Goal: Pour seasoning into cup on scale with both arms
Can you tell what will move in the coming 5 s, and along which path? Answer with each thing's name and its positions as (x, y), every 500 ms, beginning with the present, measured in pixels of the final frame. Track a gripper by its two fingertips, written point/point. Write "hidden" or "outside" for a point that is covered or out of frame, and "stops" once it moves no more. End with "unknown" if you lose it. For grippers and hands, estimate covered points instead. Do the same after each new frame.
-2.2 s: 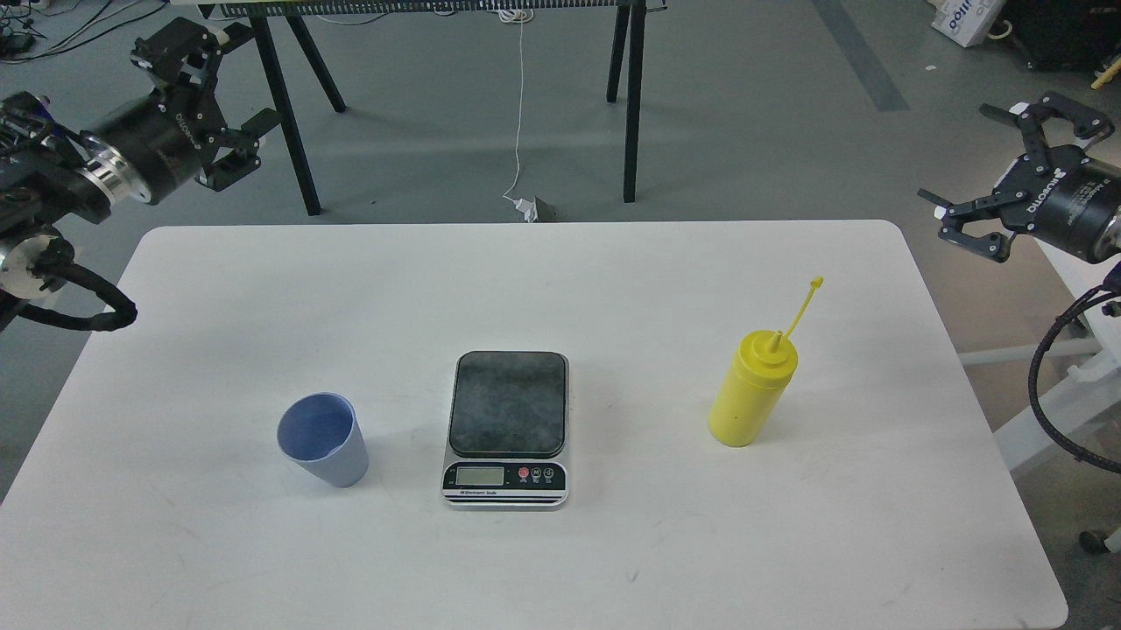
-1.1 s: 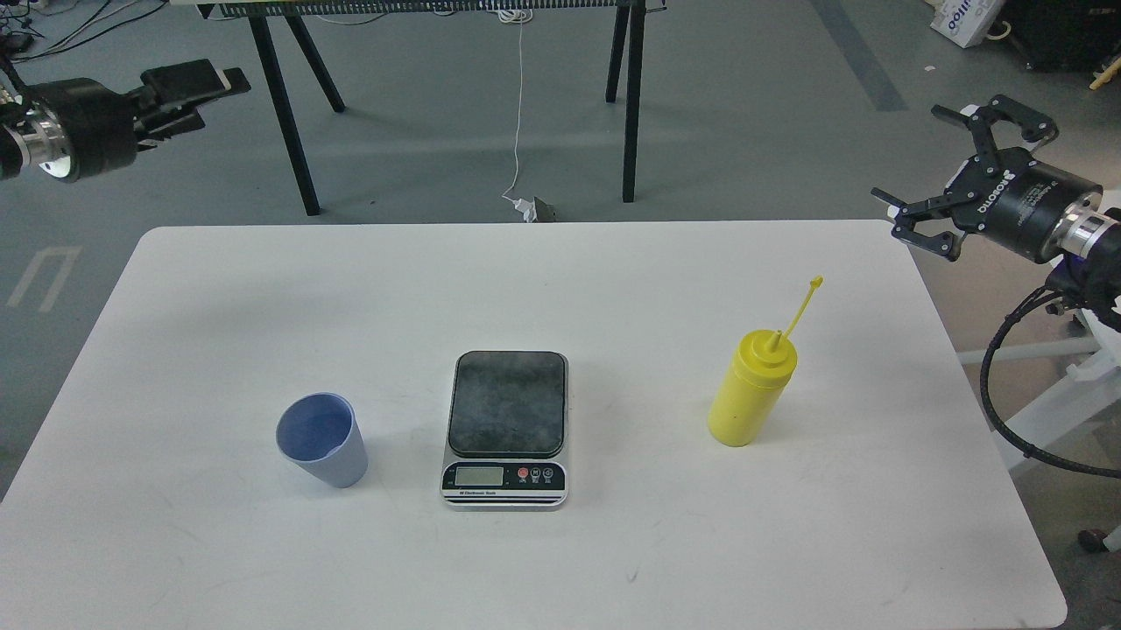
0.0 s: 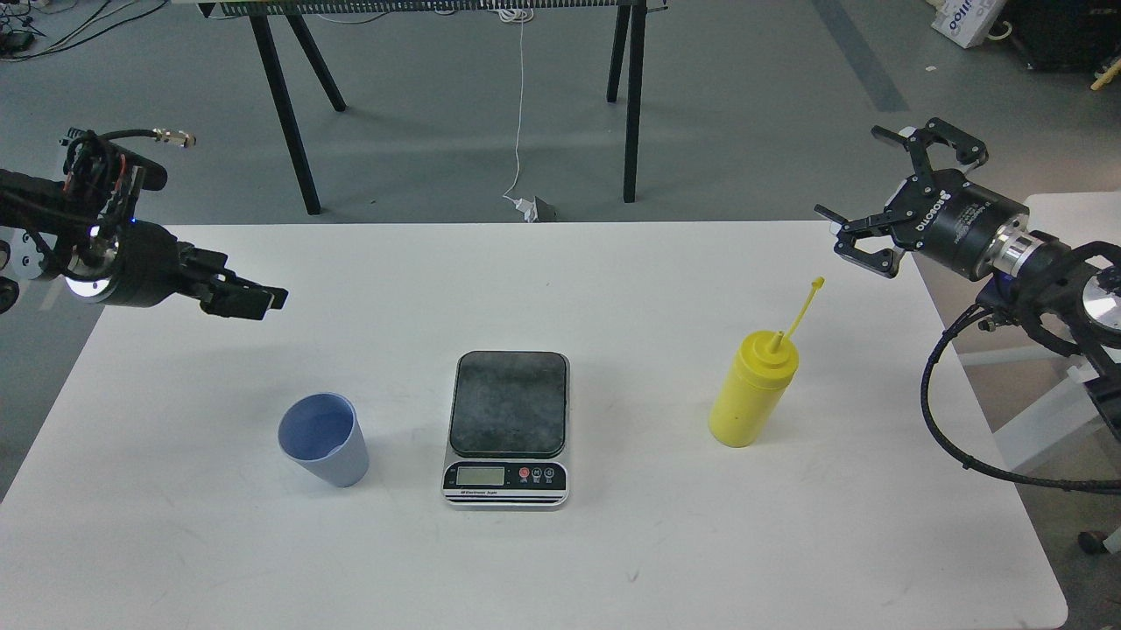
blue plastic cup: (324, 439) (324, 439) (324, 439) (324, 439) (324, 439) (324, 439) (324, 439) (324, 439) (301, 427) (386, 296) (499, 363)
robot's left gripper: (288, 296)/(233, 264) (273, 344)/(222, 303) (250, 353)/(197, 313) (236, 395)/(185, 352) (283, 416)/(239, 370) (321, 430)/(282, 382) (334, 438)/(297, 395) (320, 430)/(316, 426) (303, 420)/(301, 417) (414, 288)/(412, 285) (499, 352)/(496, 348)
robot's right gripper: (878, 130)/(824, 200) (880, 129)/(825, 199) (869, 125)/(813, 194) (869, 129)/(814, 198) (871, 146)/(816, 213) (871, 149)/(817, 216) (874, 159)/(820, 225) (879, 168)/(826, 233) stops

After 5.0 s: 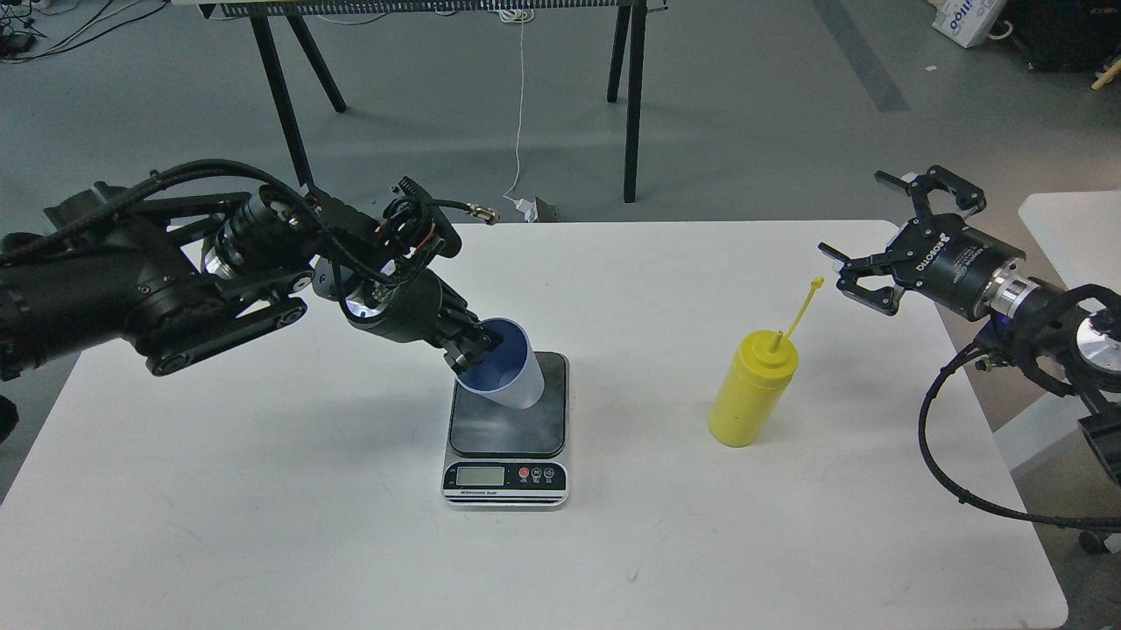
robot's left gripper: (499, 353)/(497, 349) (490, 364)/(487, 358) (503, 377)/(481, 339) (495, 341)/(458, 295) (359, 103)/(322, 136) (247, 73)/(256, 143) (282, 117)/(285, 182) (288, 134)/(289, 197) (285, 147)/(286, 209) (286, 167)/(287, 228) (287, 168)/(287, 229)
robot's right gripper: (881, 175)/(827, 240) (882, 180)/(828, 244) (883, 189)/(830, 252) (882, 183)/(829, 247) (847, 131)/(801, 205) (855, 141)/(811, 214) (1025, 103)/(941, 148) (949, 327)/(886, 355) (869, 402)/(813, 430) (803, 408)/(750, 437) (788, 392)/(736, 422)

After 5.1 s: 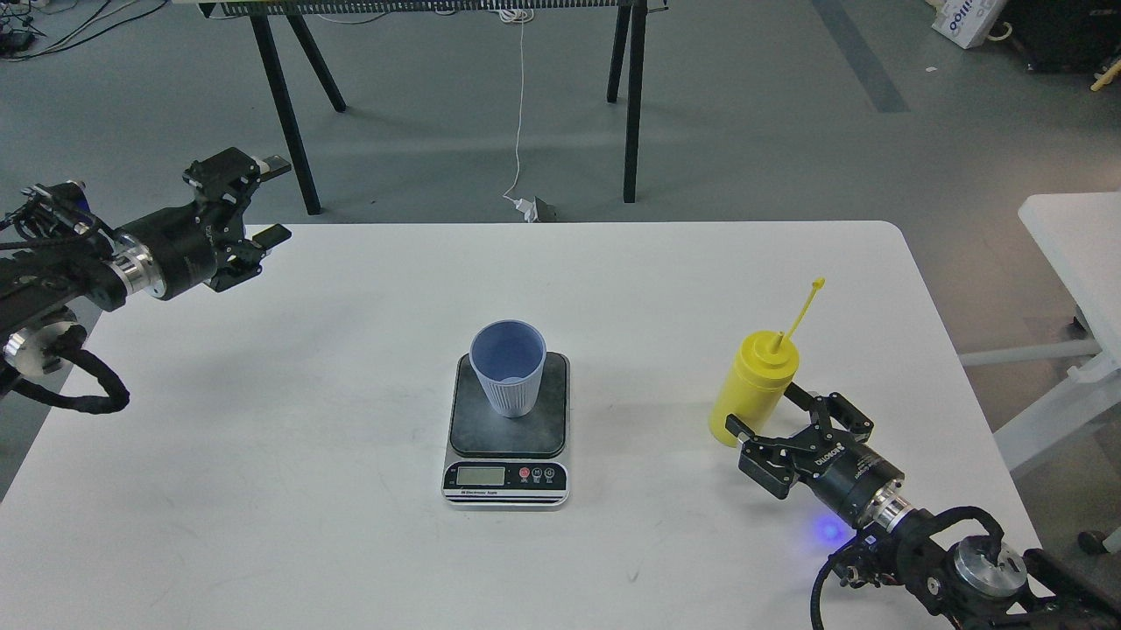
yellow squeeze bottle: (755, 387) (755, 387) (751, 386) (763, 285) (714, 150) (611, 202) (559, 241) (549, 239) (544, 242) (545, 242) (589, 215)
robot's right gripper: (788, 386)/(736, 416) (767, 376)/(716, 406) (739, 381)/(725, 389) (744, 298)/(736, 304) (724, 130)/(716, 139) (606, 171)/(602, 181) (577, 209)/(577, 219) (551, 208)/(555, 217) (536, 211)/(542, 218) (535, 209)/(542, 215) (542, 165)/(547, 174)

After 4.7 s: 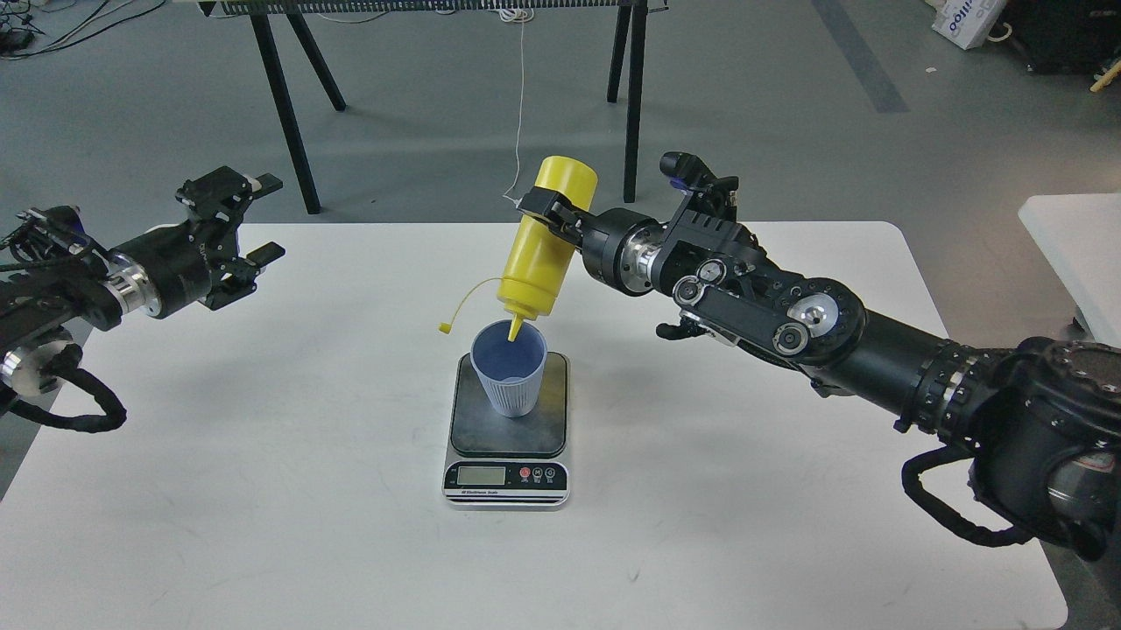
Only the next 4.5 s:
yellow squeeze bottle: (546, 240) (642, 197) (769, 152) (785, 245) (783, 353) (766, 373) (753, 374) stops
robot's left gripper: (278, 186)/(280, 247) (279, 188)/(280, 249) (289, 188)/(289, 249) (288, 192)/(289, 252) (290, 194)/(291, 254) (290, 195)/(291, 255) (289, 195)/(290, 255) (289, 195)/(290, 255) (287, 190)/(289, 251) (270, 164)/(277, 227)
robot's right gripper: (537, 208)/(544, 214) (554, 113)/(554, 126) (744, 141)/(734, 149) (777, 300)/(765, 306) (773, 347)/(754, 356) (772, 361)/(728, 382) (776, 369)/(724, 395) (831, 404)/(775, 437) (916, 270)/(851, 321) (846, 162)/(788, 222)

